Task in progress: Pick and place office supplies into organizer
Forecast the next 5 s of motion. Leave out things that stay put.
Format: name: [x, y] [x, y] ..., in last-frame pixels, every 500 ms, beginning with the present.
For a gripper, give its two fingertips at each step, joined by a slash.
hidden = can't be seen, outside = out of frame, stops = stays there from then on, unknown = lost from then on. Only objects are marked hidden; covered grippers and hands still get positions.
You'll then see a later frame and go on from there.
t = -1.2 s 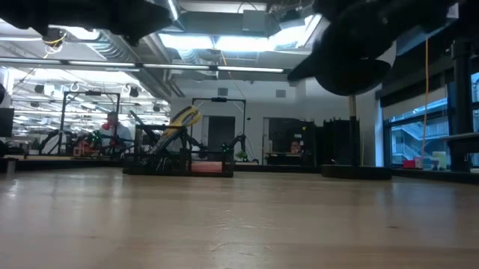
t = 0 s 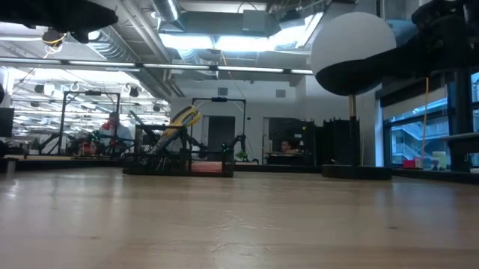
robot's left gripper: [118, 21]/[116, 17] [129, 52]/[128, 50] [133, 64]/[133, 61] [135, 74]/[134, 72] stops
robot's right gripper: [365, 61]/[362, 64] [377, 58]/[374, 61] [375, 70]/[373, 72] stops

